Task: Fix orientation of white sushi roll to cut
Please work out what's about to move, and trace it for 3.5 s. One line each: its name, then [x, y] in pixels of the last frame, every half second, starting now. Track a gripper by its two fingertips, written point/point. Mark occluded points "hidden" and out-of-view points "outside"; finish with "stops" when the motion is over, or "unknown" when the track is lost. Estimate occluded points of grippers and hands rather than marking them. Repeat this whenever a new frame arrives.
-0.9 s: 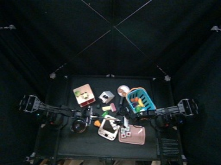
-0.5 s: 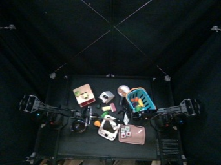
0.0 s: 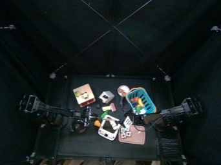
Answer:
toy knife: [105, 119] [105, 118] [105, 118] [104, 118] [103, 118] [99, 117] stops
robot's left gripper: [100, 117]/[99, 121] [99, 117]/[99, 121] [99, 116]/[99, 120] [100, 116]/[100, 120] [98, 116]/[98, 120] [96, 115]/[95, 118] stops
robot's right gripper: [118, 121]/[122, 115] [119, 120]/[120, 112] [115, 122]/[115, 114] [115, 121]/[115, 115] [116, 122]/[116, 115] [118, 126]/[118, 120] [117, 126]/[117, 123] [114, 127]/[114, 124]

